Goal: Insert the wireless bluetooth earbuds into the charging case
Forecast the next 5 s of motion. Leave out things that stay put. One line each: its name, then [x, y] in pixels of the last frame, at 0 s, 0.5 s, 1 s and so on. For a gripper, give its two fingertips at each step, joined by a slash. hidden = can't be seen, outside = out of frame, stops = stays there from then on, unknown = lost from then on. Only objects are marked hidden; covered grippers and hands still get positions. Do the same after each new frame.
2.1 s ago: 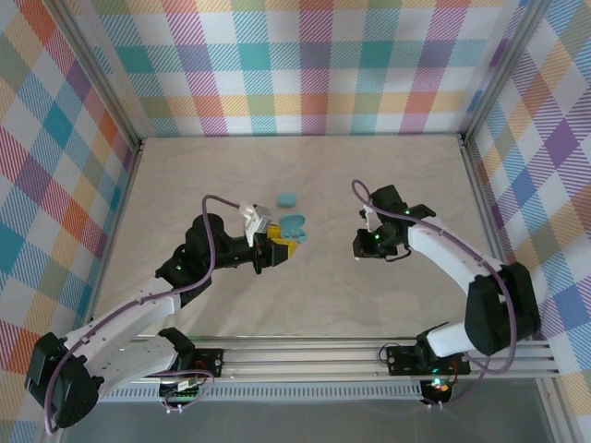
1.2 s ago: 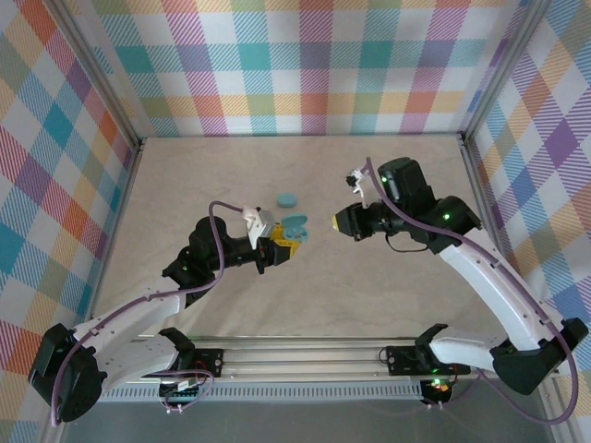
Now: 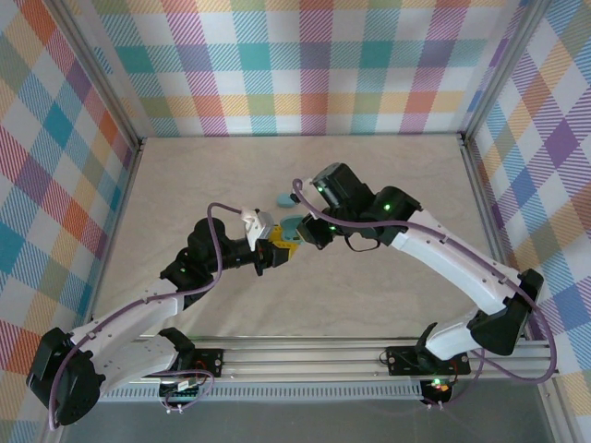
light blue charging case: [293, 229] [293, 229] [291, 230] [290, 229] [283, 230] [271, 235] [264, 238] stops
robot's left gripper: [292, 236]/[296, 244] [291, 236]/[296, 244] [290, 237]/[295, 245] [289, 236]/[293, 244] [284, 235]/[289, 243] [270, 243]/[276, 251] [262, 246]/[268, 254] stops
robot's right gripper: [301, 229]/[305, 226] [299, 233]/[303, 230] [296, 236]/[303, 229] [292, 237]/[301, 230] [287, 226]/[298, 218] [318, 183]/[330, 182] [285, 215]/[294, 216] [253, 224]/[262, 222] [255, 236]/[264, 231] [258, 240]/[268, 234] [264, 242]/[272, 237]

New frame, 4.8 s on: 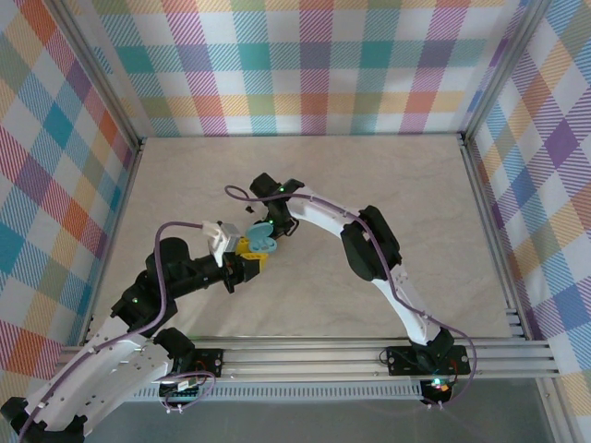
light blue charging case: [261, 238] [262, 238] [267, 235] [273, 233] [278, 233] [283, 233] [288, 231] [292, 230] stops
small wireless earbud: [270, 243] [271, 243] [276, 240] [281, 239] [286, 240] [289, 240] hidden hidden hidden hidden hidden
small wireless earbud: hidden hidden [307, 239] [323, 244] hidden hidden hidden hidden hidden hidden hidden
robot's left gripper: [260, 246]/[266, 254] [261, 246]/[267, 254] [265, 244]/[271, 251] [272, 240]/[278, 247] [278, 242]/[284, 248] [284, 240]/[290, 246] [293, 238]/[298, 245] stops
robot's right gripper: [263, 242]/[272, 236] [266, 241]/[272, 237] [288, 238]/[294, 236] [322, 241]/[328, 240] [329, 242]/[335, 241] [335, 220]/[341, 219] [313, 218]/[318, 216] [293, 226]/[298, 223] [289, 228]/[294, 225] [288, 231]/[293, 228] [288, 233]/[293, 230]

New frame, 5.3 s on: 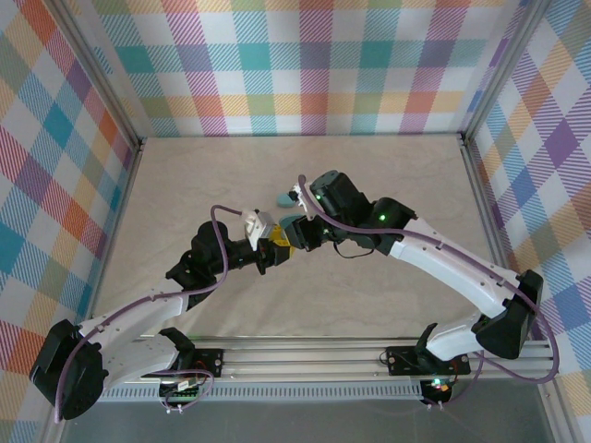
robot's right gripper: [287, 234]/[293, 230] [289, 232]/[295, 229] [310, 213]/[316, 210] [296, 228]/[300, 226] [290, 229]/[295, 227] [294, 226]/[298, 224] [292, 230]/[297, 227] [290, 230]/[297, 227] [288, 231]/[298, 226] [292, 228]/[303, 223] [313, 201]/[329, 194]

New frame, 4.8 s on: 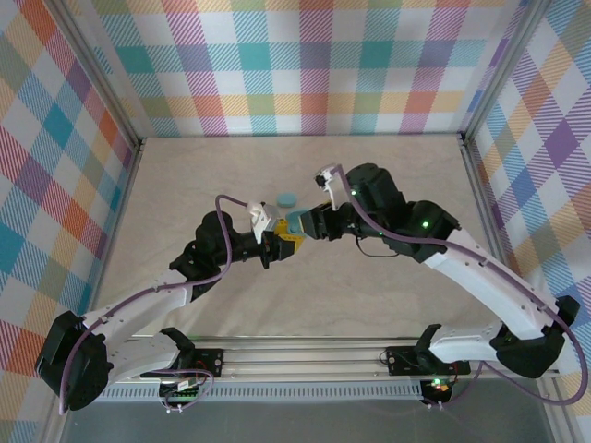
light blue charging case: [298, 223] [302, 219] [305, 217] [305, 217] [305, 217] [305, 217] [304, 218] [303, 215] [301, 208] [299, 206] [300, 201]
robot's left gripper: [297, 230]/[302, 238] [301, 226]/[305, 234] [304, 223]/[307, 232] [304, 223]/[308, 231] [304, 223]/[308, 231] [304, 223]/[307, 231] [303, 222]/[307, 230] [302, 218]/[305, 226] [303, 210]/[307, 218] [301, 206]/[306, 215] [276, 207]/[297, 231]
robot's right gripper: [302, 217]/[314, 210] [324, 188]/[333, 185] [308, 195]/[314, 195] [311, 202]/[316, 202] [315, 200]/[321, 199] [306, 203]/[310, 203] [313, 205]/[318, 206] [311, 211]/[317, 216] [305, 208]/[308, 215] [305, 204]/[306, 210] [306, 198]/[308, 203]

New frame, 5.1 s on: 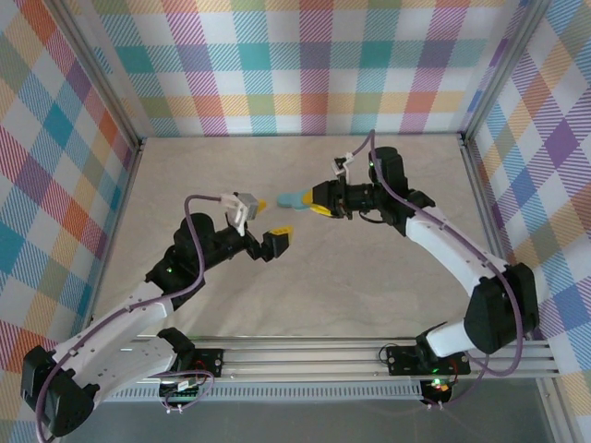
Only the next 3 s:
light blue charging case: [300, 200] [290, 255] [289, 248] stops
robot's left gripper: [267, 205]/[291, 228] [228, 221]/[261, 223] [216, 232]/[248, 229] [201, 227]/[235, 224] [201, 208]/[235, 211] [191, 224]/[223, 226] [191, 222]/[222, 222]
robot's right gripper: [305, 200]/[308, 204] [291, 249]/[297, 253] [288, 244]/[299, 249] [312, 217]/[330, 217] [389, 208]/[422, 211] [393, 215]/[424, 217] [392, 214]/[422, 215]

